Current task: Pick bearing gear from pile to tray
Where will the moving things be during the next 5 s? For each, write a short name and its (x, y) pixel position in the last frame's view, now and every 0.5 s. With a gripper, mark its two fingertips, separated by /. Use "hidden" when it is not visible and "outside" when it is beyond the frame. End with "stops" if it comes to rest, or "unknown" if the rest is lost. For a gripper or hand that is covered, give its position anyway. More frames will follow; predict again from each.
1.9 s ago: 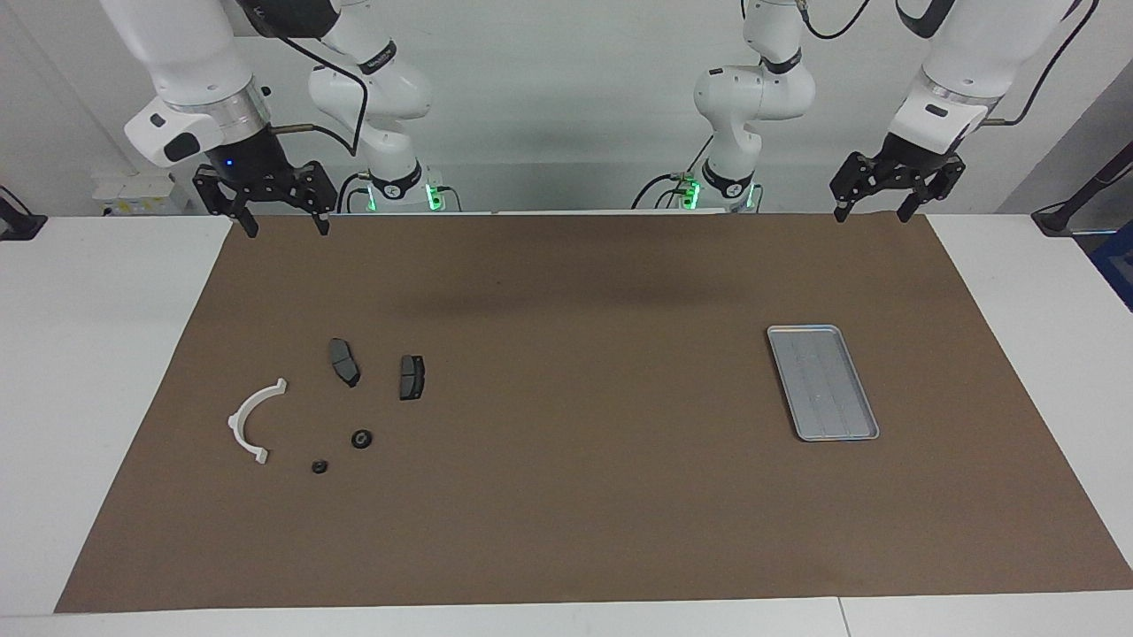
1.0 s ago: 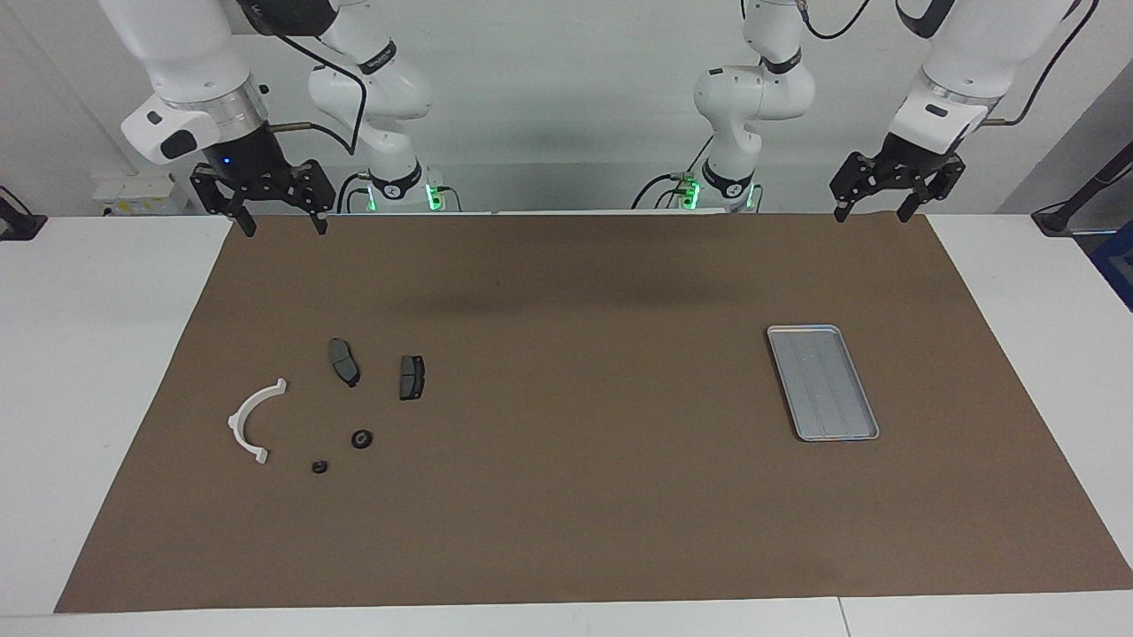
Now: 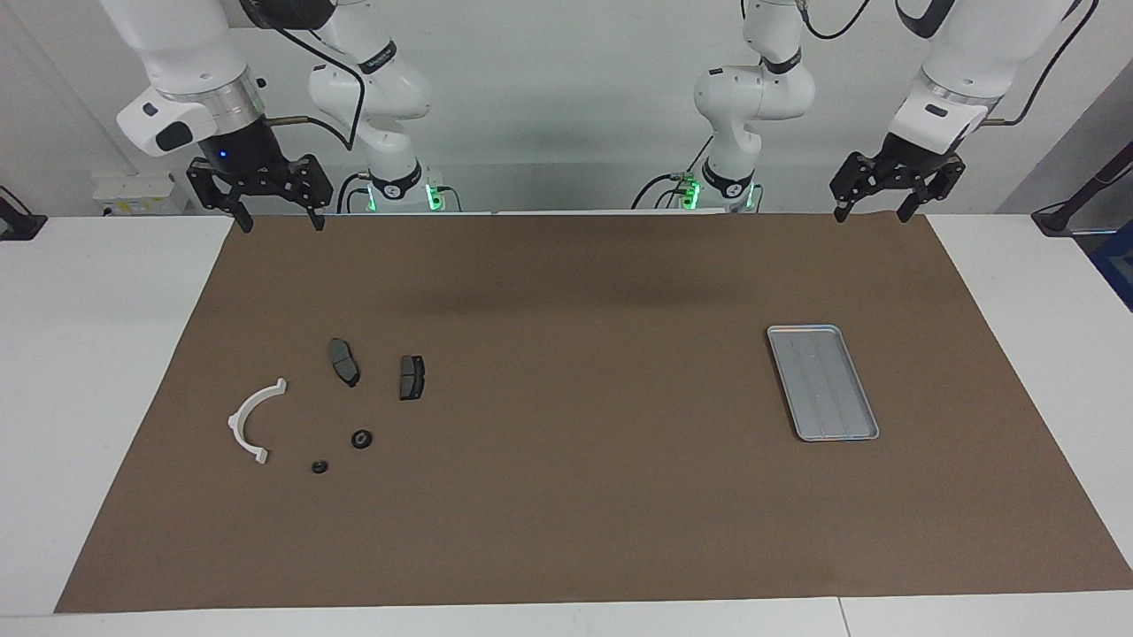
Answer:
robot's left gripper: (844, 217)/(902, 216) (844, 217)/(902, 216) (844, 217)/(902, 216) (844, 217)/(902, 216) (848, 210)/(904, 209) (842, 209)/(899, 208) (838, 224)/(898, 225) (810, 234)/(873, 240) (787, 244)/(846, 251) stops
robot's right gripper: (250, 227)/(317, 225) (250, 227)/(317, 226) (254, 241)/(320, 240) (268, 287)/(331, 285) (283, 339)/(341, 341) (296, 377)/(350, 385) (318, 395)/(367, 408) (332, 416)/(378, 429) (335, 425)/(380, 437) stops

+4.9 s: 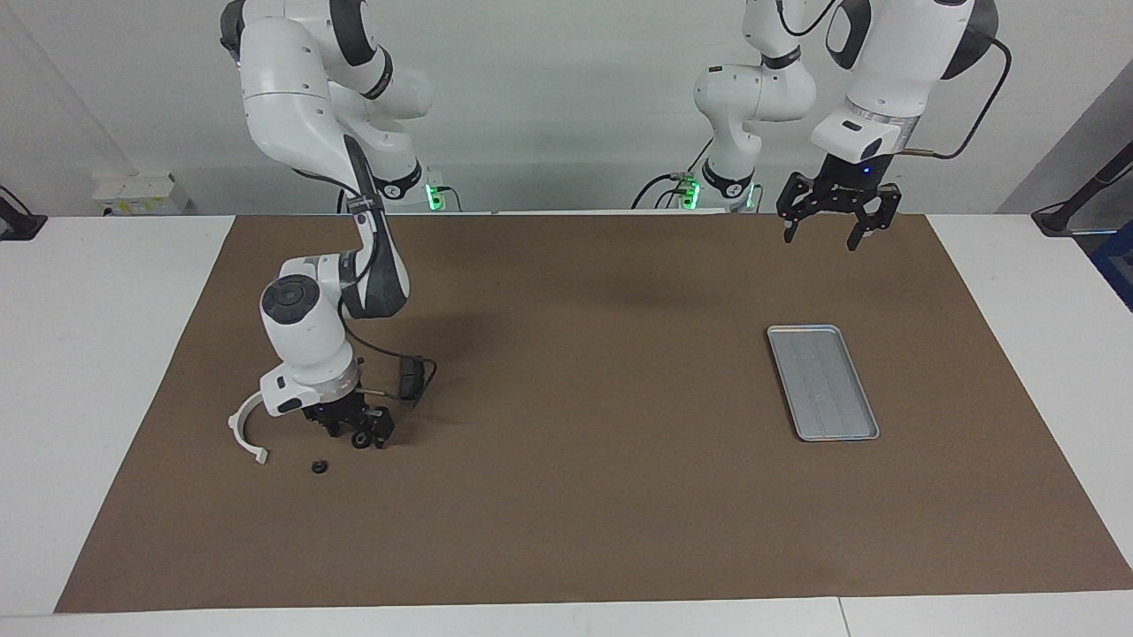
larger black bearing gear: (361, 439) (361, 439) (361, 439) (361, 439) (352, 436) (329, 397) (380, 362) (448, 333) (528, 308) (562, 303) (582, 305)
robot's left gripper: (792, 240)/(851, 246) (793, 240)/(852, 246) (794, 239)/(853, 246) (794, 241)/(853, 247) (762, 290)/(819, 298) (690, 358)/(747, 370) (638, 364)/(690, 377) (743, 332)/(798, 342) (787, 331)/(842, 341) (783, 331)/(838, 342) (782, 339)/(837, 349)
robot's right gripper: (336, 434)/(378, 445) (338, 437)/(373, 446) (344, 439)/(371, 447) (354, 441)/(371, 446) (343, 438)/(361, 443) (314, 400)/(335, 405) (389, 347)/(410, 353) (460, 326)/(479, 333) (518, 306)/(536, 314) (563, 301)/(580, 309) (574, 305)/(589, 312)

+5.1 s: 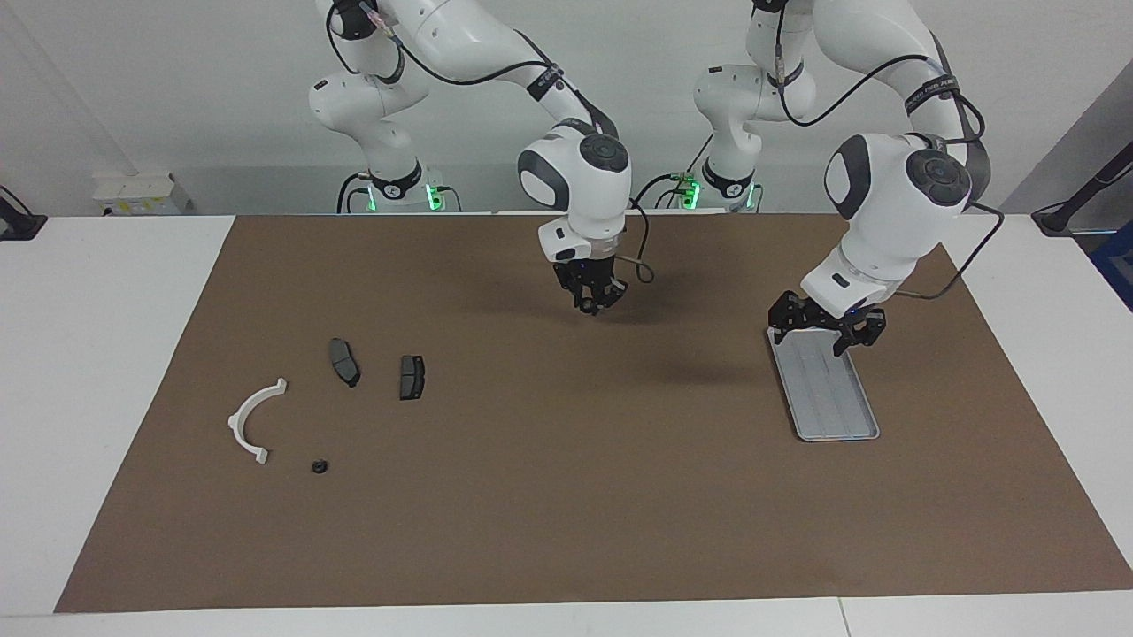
robot's left gripper: (780, 341)/(835, 352) (778, 342)/(833, 353) (777, 344)/(831, 355) (747, 338)/(801, 346) (650, 295)/(703, 298) (614, 286)/(663, 286) (592, 283)/(639, 283) (574, 283)/(620, 284) (573, 290)/(617, 291) (576, 295)/(620, 295) (576, 308)/(618, 308)
robot's right gripper: (582, 307)/(597, 314) (594, 316)/(609, 323) (592, 317)/(608, 325) (566, 317)/(604, 340) (505, 328)/(550, 349) (412, 357)/(466, 365) (323, 389)/(381, 388) (293, 426)/(349, 427) (291, 450)/(345, 450) (293, 458)/(346, 459) (293, 466)/(341, 467)

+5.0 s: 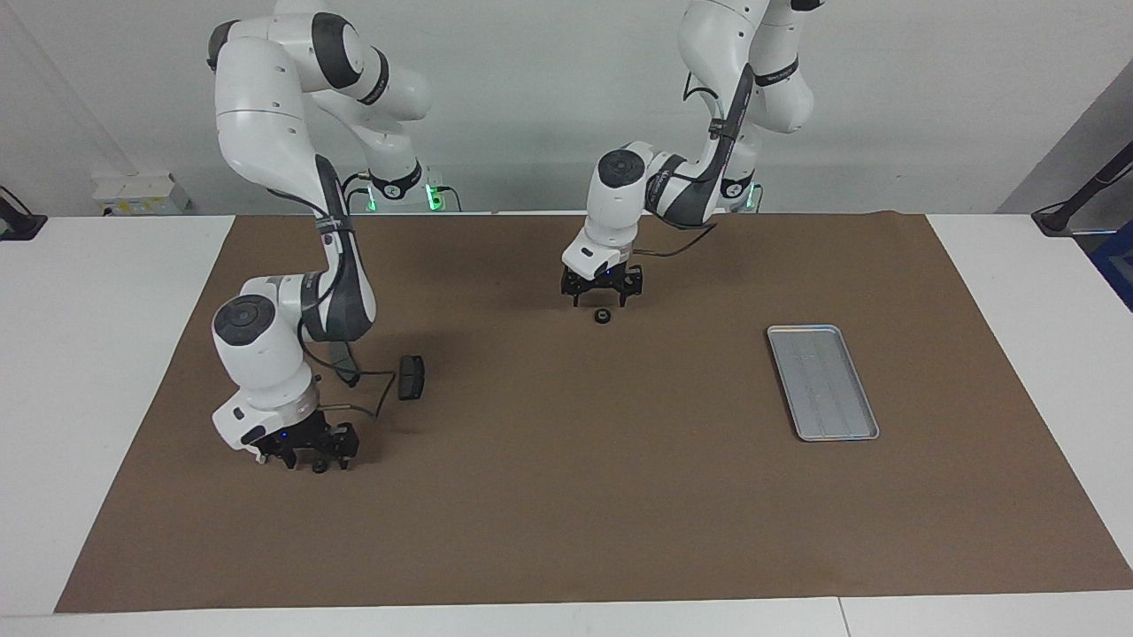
larger black bearing gear: (602, 315) (602, 315) (602, 315) (602, 315) (602, 315) (599, 315) (613, 323) (738, 327) (809, 330) (817, 343) (807, 359)
smaller black bearing gear: (319, 467) (319, 467) (319, 467) (319, 467) (310, 459) (299, 427) (304, 398) (399, 343) (482, 304) (550, 286) (573, 289)
robot's left gripper: (576, 309)/(618, 308) (576, 310)/(618, 310) (576, 313)/(619, 313) (578, 315)/(615, 315) (585, 318)/(610, 318) (589, 318)/(605, 318) (641, 332)/(658, 332) (754, 328)/(772, 331) (809, 330)/(828, 334) (809, 345)/(828, 349) (801, 359)/(820, 363)
robot's right gripper: (293, 466)/(340, 467) (298, 470)/(332, 471) (306, 473)/(323, 473) (309, 473)/(322, 473) (300, 460)/(314, 460) (291, 426)/(305, 427) (301, 383)/(317, 384) (384, 335)/(399, 337) (487, 299)/(500, 304) (545, 284)/(556, 289) (565, 288)/(575, 293)

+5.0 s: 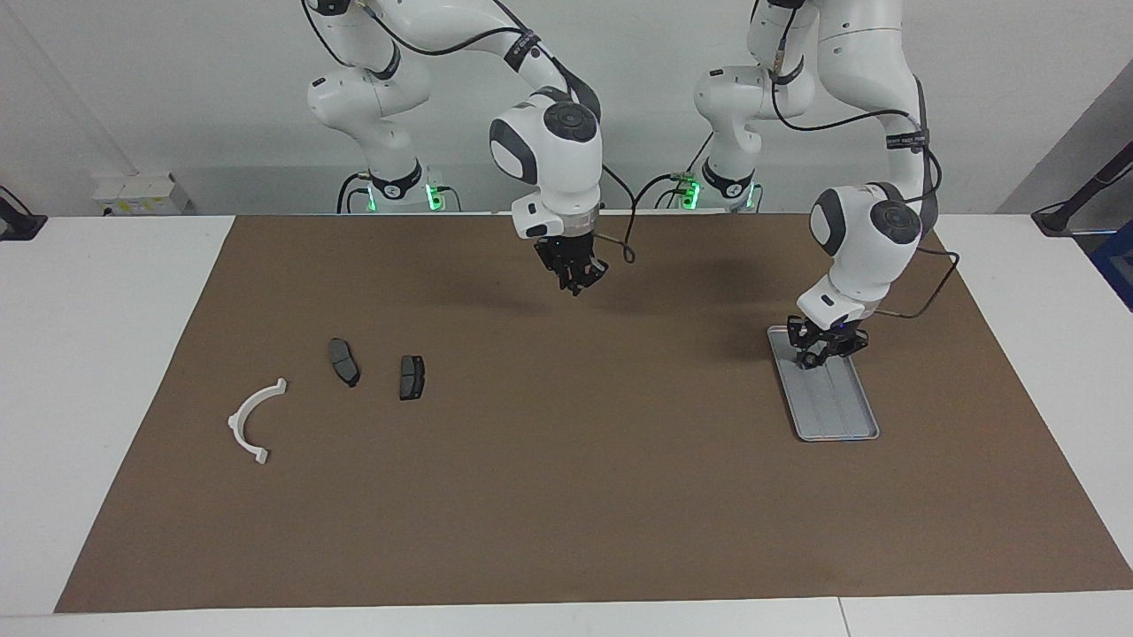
smaller black bearing gear: (574, 288) (571, 298) (572, 303) stops
robot's left gripper: (802, 358)/(820, 362) (799, 359)/(819, 363) (798, 353)/(827, 359) (773, 330)/(804, 334) (758, 329)/(788, 333) (758, 330)/(788, 332) (680, 319)/(708, 317) (627, 301)/(651, 300) (588, 302)/(612, 300) (568, 310)/(592, 308) (561, 305)/(584, 303)
robot's right gripper: (565, 288)/(575, 293) (562, 298)/(572, 302) (564, 304)/(573, 309) (567, 314)/(576, 319) (563, 314)/(579, 322) (527, 319)/(566, 340) (472, 335)/(519, 349) (409, 346)/(463, 349) (398, 350)/(454, 349) (399, 350)/(455, 349) (388, 353)/(444, 349)

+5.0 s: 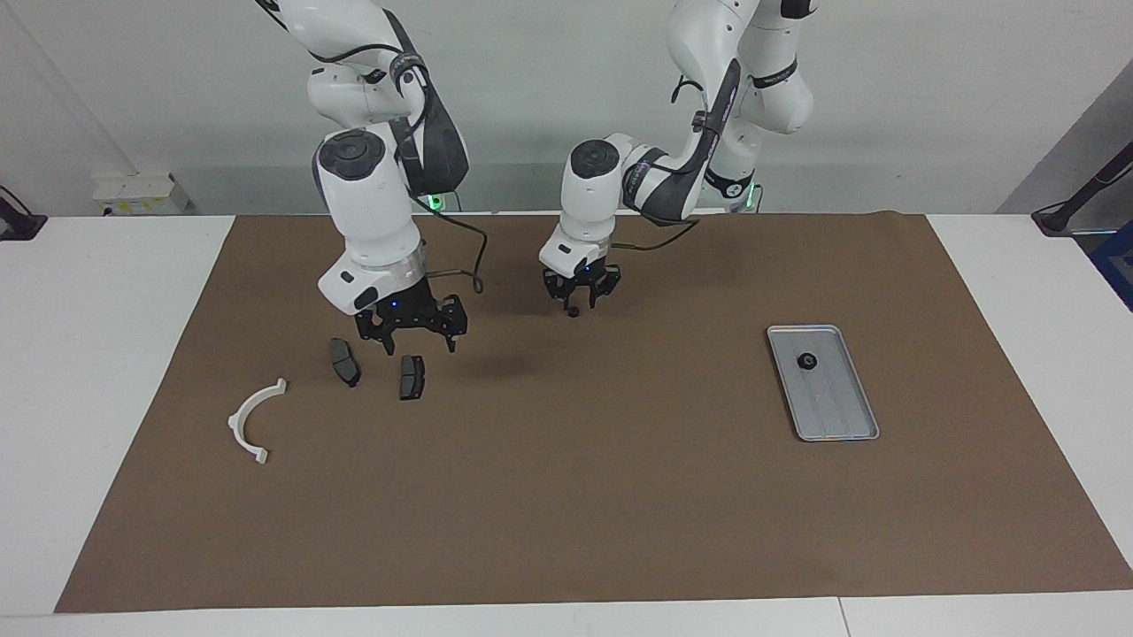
smaller black bearing gear: (574, 311) (574, 311) (574, 311) (574, 311) (574, 311) (574, 311) (572, 311) (608, 305) (688, 312) (786, 348) (817, 378)
robot's left gripper: (560, 304)/(583, 303) (561, 305)/(588, 303) (561, 307)/(587, 306) (556, 305)/(583, 304) (557, 306)/(583, 305) (557, 310)/(580, 308) (564, 310)/(573, 309) (597, 300)/(605, 299) (752, 319)/(762, 320) (825, 346)/(835, 347) (810, 377)/(820, 379)
robot's right gripper: (387, 353)/(443, 349) (356, 350)/(415, 343) (319, 289)/(381, 284) (303, 240)/(366, 238) (284, 225)/(350, 222) (290, 230)/(355, 226) (290, 230)/(355, 226) (289, 230)/(354, 226) (289, 230)/(354, 226) stops

